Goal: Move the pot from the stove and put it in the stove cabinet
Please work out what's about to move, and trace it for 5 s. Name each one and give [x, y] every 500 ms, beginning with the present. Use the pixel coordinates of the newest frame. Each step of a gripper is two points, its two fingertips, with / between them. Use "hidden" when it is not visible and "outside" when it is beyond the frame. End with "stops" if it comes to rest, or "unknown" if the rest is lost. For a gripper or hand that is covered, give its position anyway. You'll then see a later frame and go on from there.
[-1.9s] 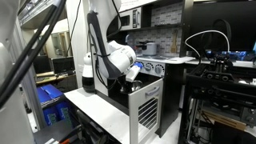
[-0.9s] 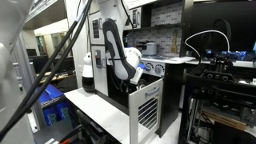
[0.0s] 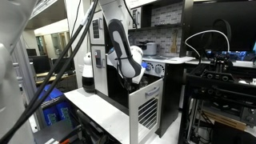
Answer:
gripper: [138, 91]/[138, 91] [139, 91]/[139, 91] [140, 93]/[140, 94] [140, 93]/[140, 94] [141, 93]/[141, 94] [143, 90]/[141, 94] [144, 86]/[139, 95] [144, 84]/[139, 94] [141, 83]/[135, 92] [139, 79]/[133, 88] [137, 76]/[131, 85]

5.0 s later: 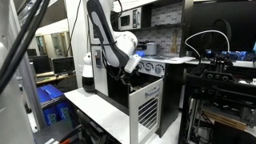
gripper: [137, 76]/[131, 85] [130, 85]/[122, 94] [123, 87]/[115, 95] [121, 80]/[113, 86] [129, 59]/[121, 63] [136, 43]/[127, 46] [137, 41]/[127, 43] [140, 40]/[129, 43] [146, 45]/[132, 49] [150, 45]/[132, 53] [157, 57]/[138, 67]

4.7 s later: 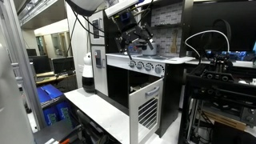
grey cabinet door with slatted window: [146, 112] [146, 112] [146, 112] [146, 112] [146, 112] [146, 112] [144, 112] [141, 109] [139, 104] [140, 102] [140, 101]
gripper: [152, 50]/[133, 59] [162, 61]/[142, 73] [172, 65]/[151, 79] [174, 77]/[154, 89] [173, 82]/[153, 92] [169, 93]/[149, 96] [165, 94]/[146, 95] [154, 89]/[138, 91] [143, 77]/[129, 80] [126, 82]/[113, 86] [125, 94]/[110, 98]

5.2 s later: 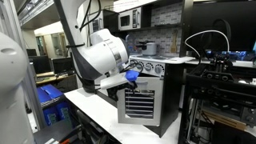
gripper: [132, 94]/[117, 99] [140, 83]/[126, 88] [146, 74]/[132, 80] [148, 70]/[135, 78] [147, 68]/[134, 76] [135, 77]/[121, 84] [133, 82]/[117, 88] [134, 88]/[118, 93] [134, 92]/[119, 98] [137, 91]/[123, 97] [141, 89]/[128, 95]

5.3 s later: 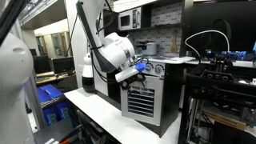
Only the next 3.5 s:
gripper: [142, 86]/[130, 93] [145, 84]/[133, 90] [147, 84]/[136, 91] [148, 84]/[137, 92] [143, 84]/[131, 91] [138, 83]/[124, 89] [135, 65]/[119, 71] [141, 41]/[125, 49]

